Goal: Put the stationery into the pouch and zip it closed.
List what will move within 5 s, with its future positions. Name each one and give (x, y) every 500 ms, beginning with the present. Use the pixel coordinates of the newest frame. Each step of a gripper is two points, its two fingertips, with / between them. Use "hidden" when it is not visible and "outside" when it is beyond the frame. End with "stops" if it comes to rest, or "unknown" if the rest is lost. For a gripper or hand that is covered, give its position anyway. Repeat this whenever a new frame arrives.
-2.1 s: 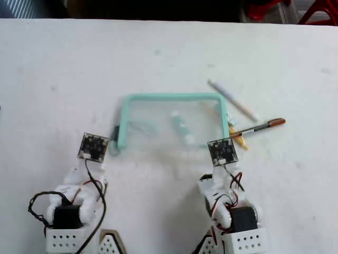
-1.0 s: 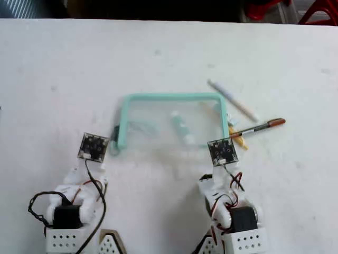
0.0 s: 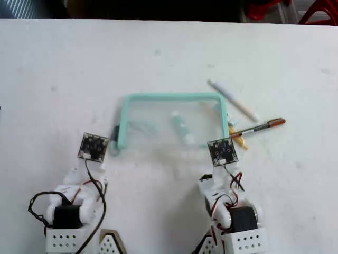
translucent teal zipper pouch: (173, 122) (173, 122) (173, 122) (173, 122) (173, 122) (173, 122) (173, 122) (173, 122) (173, 122) (173, 122) (164, 124)
left gripper: (93, 162)/(98, 163) (90, 155)/(96, 158) (82, 147)/(99, 151) (99, 144)/(125, 153) (116, 144)/(151, 157) (128, 151)/(168, 166) (130, 149)/(168, 161) (131, 146)/(169, 157) (131, 146)/(169, 156) stops
right gripper: (208, 173)/(214, 171) (218, 159)/(224, 158) (231, 147)/(237, 145) (232, 148)/(238, 147) (232, 150)/(239, 149) (232, 150)/(239, 149) (235, 144)/(241, 144) (237, 139)/(243, 139) (239, 126)/(246, 126) (241, 132)/(250, 132) (223, 141)/(236, 138)

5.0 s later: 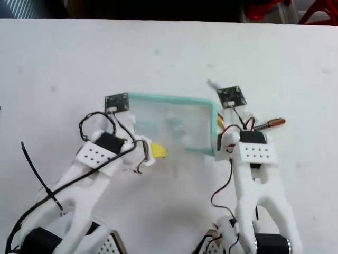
translucent teal zipper pouch: (164, 124) (155, 119) (152, 115) (152, 114) (152, 119) (160, 117) (164, 116) (165, 116) (166, 116) (169, 114) (173, 112)
green and white glue stick: (179, 130) (177, 131) (177, 131) (177, 131) (176, 131) (180, 129) (185, 127) (185, 127) (185, 127) (188, 125) (190, 125)
left gripper: (129, 146)/(168, 154) (116, 137)/(154, 142) (111, 127)/(146, 131) (111, 118)/(143, 124) (110, 126)/(142, 137) (117, 130)/(159, 140) (94, 106)/(137, 101) (92, 117)/(128, 120) (90, 127)/(119, 139) (102, 130)/(119, 138) (111, 132)/(119, 136)
right gripper: (223, 141)/(236, 138) (210, 144)/(225, 138) (205, 142)/(220, 135) (200, 139)/(216, 132) (189, 144)/(205, 135) (187, 145)/(204, 137) (199, 139)/(216, 131) (198, 141)/(215, 133) (198, 143)/(215, 135) stops

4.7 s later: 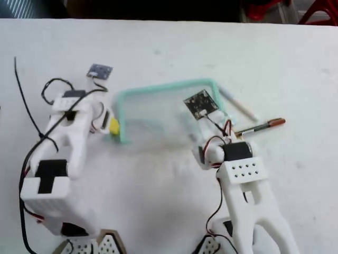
translucent teal zipper pouch: (171, 113) (174, 112) (175, 102) (176, 92) (184, 88) (176, 88) (145, 85) (118, 83) (104, 92) (117, 98) (108, 95)
green and white glue stick: (189, 125) (191, 124) (190, 127) (188, 129) (185, 129) (176, 131) (168, 135) (168, 135) (168, 135) (168, 135) hidden
left gripper: (107, 129)/(118, 133) (115, 135)/(120, 138) (120, 110)/(126, 113) (126, 86)/(132, 89) (150, 53)/(156, 54) (171, 18)/(178, 18) (145, 1)/(152, 1) (104, 7)/(111, 6) (103, 20)/(110, 19) (111, 37)/(118, 38) (94, 37)/(102, 38)
right gripper: (198, 144)/(214, 135) (198, 145)/(214, 136) (198, 145)/(214, 136) (198, 145)/(214, 136) (212, 140)/(231, 134) (226, 134)/(247, 132) (226, 134)/(247, 132) (224, 135)/(245, 132) (222, 135)/(243, 131) (222, 135)/(243, 131) (196, 131)/(216, 127)

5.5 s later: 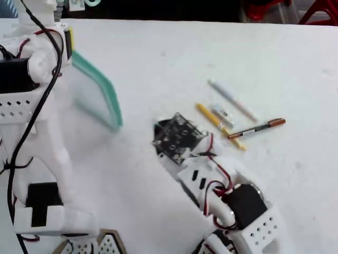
translucent teal zipper pouch: (84, 86) (84, 87) (84, 87) (97, 91) (112, 96) (127, 101) (143, 108) (150, 106) (151, 103) (153, 107) (154, 127)
left gripper: (61, 28)/(69, 28) (61, 28)/(69, 28) (61, 28)/(69, 28) (74, 32)/(81, 33) (89, 38)/(97, 39) (105, 44)/(113, 45) (124, 59)/(132, 61) (128, 58)/(163, 82) (42, 45)/(115, 83) (53, 74)/(104, 102) (77, 101)/(125, 125)
right gripper: (154, 124)/(170, 119) (109, 121)/(130, 87) (92, 114)/(114, 78) (105, 113)/(123, 87) (123, 114)/(137, 97) (142, 115)/(151, 108) (144, 110)/(154, 105) (148, 106)/(159, 100) (152, 107)/(162, 102) (155, 107)/(164, 103) (159, 135)/(165, 127)

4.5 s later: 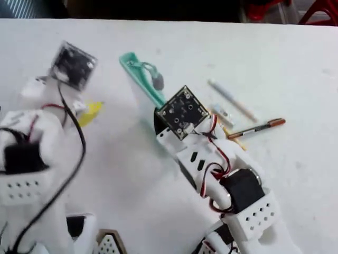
translucent teal zipper pouch: (153, 107) (154, 127) (157, 137) (157, 141) (173, 133) (188, 127) (192, 128) (202, 137) (203, 137) (199, 120) (183, 140)
left gripper: (53, 74)/(104, 102) (77, 101)/(125, 125) (95, 117)/(142, 141) (102, 120)/(147, 145) (104, 120)/(150, 145) (108, 121)/(154, 146) (113, 122)/(158, 148) (113, 122)/(158, 148) (115, 123)/(159, 149) (128, 129)/(174, 169) (131, 131)/(175, 177)
right gripper: (155, 107)/(164, 103) (159, 135)/(165, 127) (165, 149)/(170, 138) (163, 154)/(168, 143) (181, 142)/(188, 133) (195, 135)/(211, 120) (196, 139)/(223, 114) (201, 132)/(232, 96) (196, 125)/(222, 101) (192, 120)/(201, 95) (170, 146)/(172, 127)

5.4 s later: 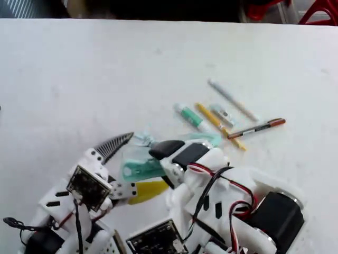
translucent teal zipper pouch: (170, 157) (172, 153) (173, 144) (172, 131) (167, 122) (162, 121) (156, 122) (154, 121) (151, 119) (151, 121) (151, 123)
left gripper: (134, 132)/(175, 183) (142, 142)/(168, 176) (145, 142)/(157, 159) (146, 137)/(157, 148) (142, 131)/(152, 141) (138, 129)/(146, 136) (133, 127)/(140, 133) (132, 126)/(140, 132) (132, 125)/(139, 132) (131, 127)/(140, 133) (131, 129)/(140, 135)
right gripper: (153, 167)/(149, 152) (155, 165)/(151, 150) (158, 160)/(154, 134) (162, 140)/(165, 101) (165, 102)/(182, 77) (150, 104)/(172, 83) (132, 116)/(156, 97) (132, 116)/(149, 103) (131, 112)/(141, 104) (131, 113)/(140, 106) (132, 114)/(140, 108)

